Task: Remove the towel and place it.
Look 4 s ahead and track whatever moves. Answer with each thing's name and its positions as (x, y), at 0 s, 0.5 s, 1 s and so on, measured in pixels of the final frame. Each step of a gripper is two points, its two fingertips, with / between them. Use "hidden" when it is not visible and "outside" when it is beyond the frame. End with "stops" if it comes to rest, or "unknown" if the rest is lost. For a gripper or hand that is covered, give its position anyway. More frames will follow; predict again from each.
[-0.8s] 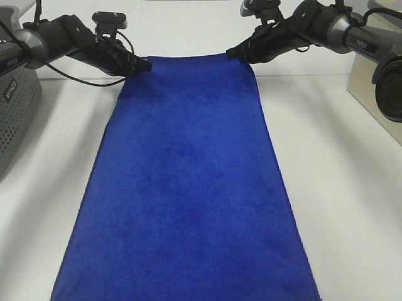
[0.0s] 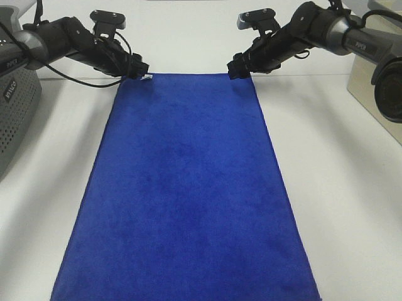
left gripper: (142, 77)/(148, 69) (88, 49)/(118, 49) outside outside outside outside outside outside outside
right gripper: (228, 70)/(231, 78) (254, 39)/(283, 43) outside outside outside outside outside outside outside

